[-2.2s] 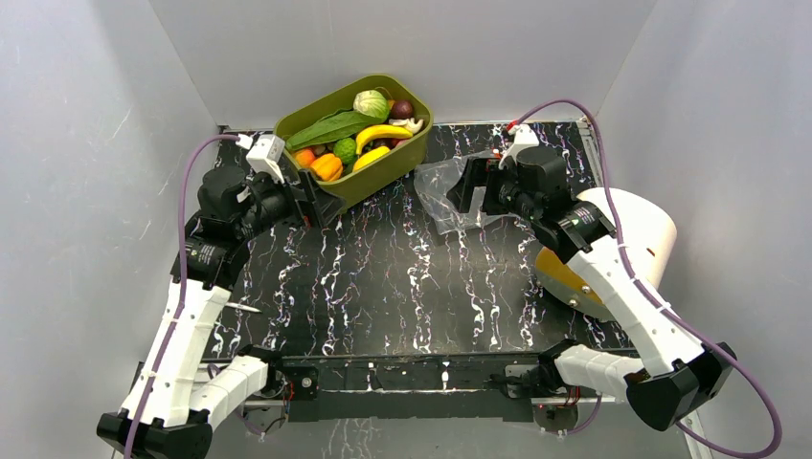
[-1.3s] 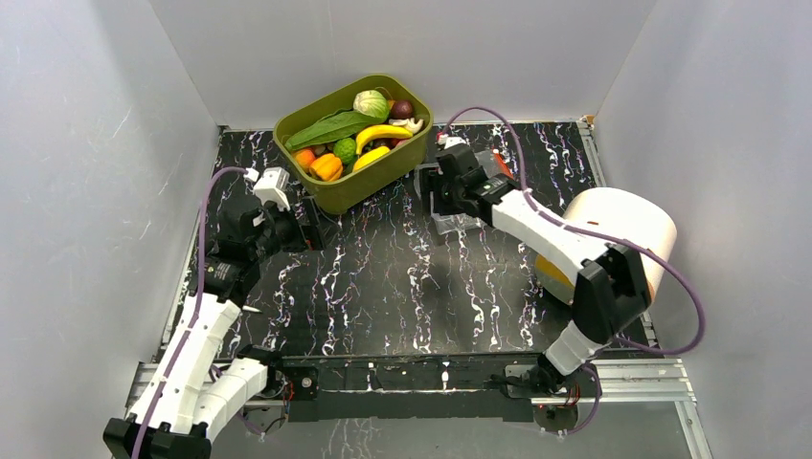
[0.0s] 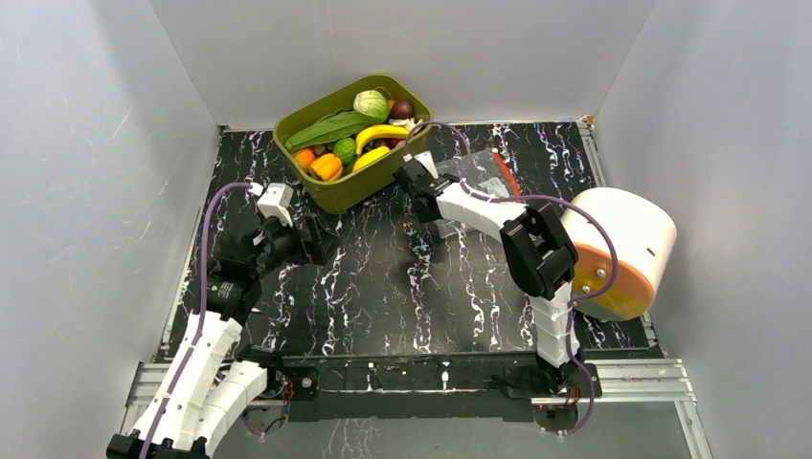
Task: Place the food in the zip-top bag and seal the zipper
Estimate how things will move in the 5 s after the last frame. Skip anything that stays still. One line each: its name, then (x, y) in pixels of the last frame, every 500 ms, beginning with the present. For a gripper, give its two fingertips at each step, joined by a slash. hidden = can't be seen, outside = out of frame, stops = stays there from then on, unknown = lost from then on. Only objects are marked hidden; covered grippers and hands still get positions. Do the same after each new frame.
clear zip-top bag with orange zipper: (467, 190) (467, 190) (470, 191) (474, 197) (448, 215) (418, 229) (404, 232) (393, 235) (388, 237) (384, 238) (382, 233)
robot's left gripper: (311, 233)/(342, 239) (311, 233)/(341, 238) (311, 233)/(341, 239) (312, 236)/(342, 242) (330, 227)/(354, 244) (347, 224)/(364, 258) (358, 213)/(368, 252) (368, 233)/(370, 271) (373, 238)/(373, 271) (378, 252)/(378, 252) (374, 240)/(374, 240)
robot's right gripper: (435, 214)/(444, 211) (430, 217)/(443, 212) (442, 216)/(444, 215) (448, 223)/(448, 223) (444, 219)/(444, 219) (417, 237)/(417, 237) (402, 230)/(402, 230) (386, 231)/(386, 231) (378, 227)/(378, 227) (377, 228)/(377, 228) (408, 222)/(421, 217)

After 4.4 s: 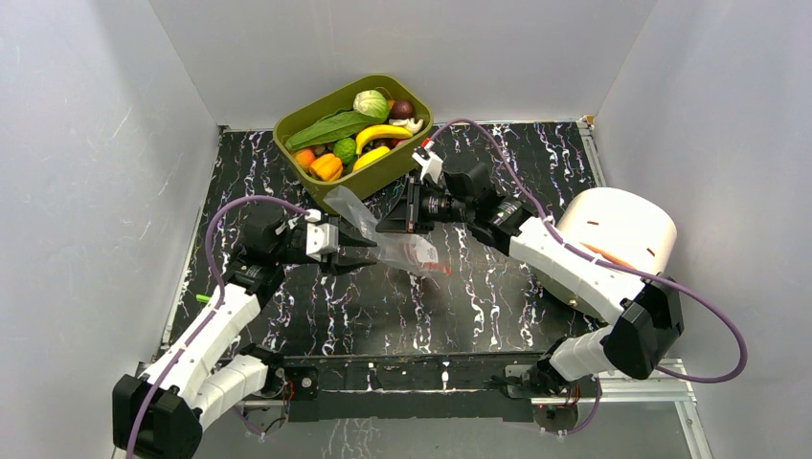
clear zip-top bag with orange zipper: (384, 238) (382, 234) (380, 230) (374, 228) (366, 227) (363, 226) (357, 223) (366, 221) (378, 218) (405, 216) (422, 236)
robot's left gripper: (377, 249)/(377, 260) (377, 248)/(377, 248) (371, 226)/(371, 226) (361, 204)/(361, 204) (354, 198)/(354, 198) (345, 191)/(345, 191) (336, 184)/(336, 184) (332, 180)/(332, 180) (321, 176)/(330, 184) (325, 184)/(348, 202) (349, 209)/(365, 226)
robot's right gripper: (377, 228)/(377, 228) (389, 222)/(397, 221) (438, 239)/(452, 227) (439, 256)/(454, 242) (439, 286)/(449, 272) (439, 271)/(452, 258) (421, 260)/(432, 244) (398, 245)/(405, 229) (413, 238)/(413, 238) (437, 234)/(437, 234) (431, 226)/(431, 226)

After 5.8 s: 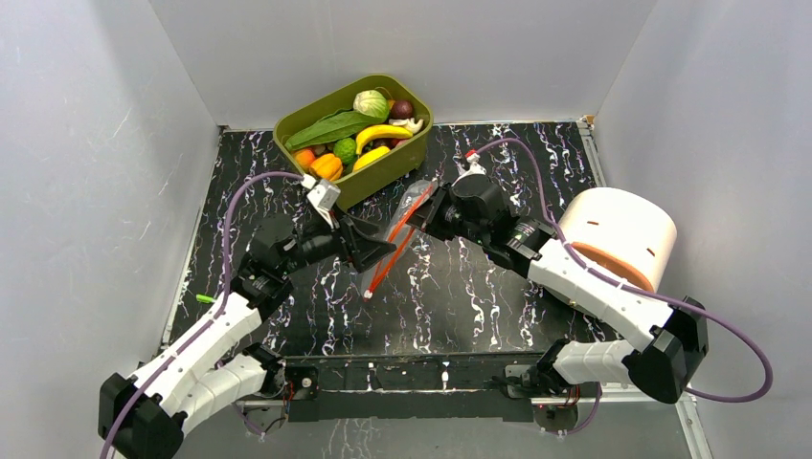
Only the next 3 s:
robot's left gripper: (381, 229)/(395, 245) (390, 241)/(390, 242) (390, 232)/(390, 232) (381, 223)/(381, 223) (376, 224)/(376, 224) (382, 223)/(382, 223) (384, 224)/(384, 224)
robot's right gripper: (406, 219)/(406, 219) (405, 220)/(405, 220) (401, 230)/(409, 234) (432, 234)/(436, 236) (461, 236)/(466, 237) (440, 224)/(448, 226) (442, 225)/(449, 227)

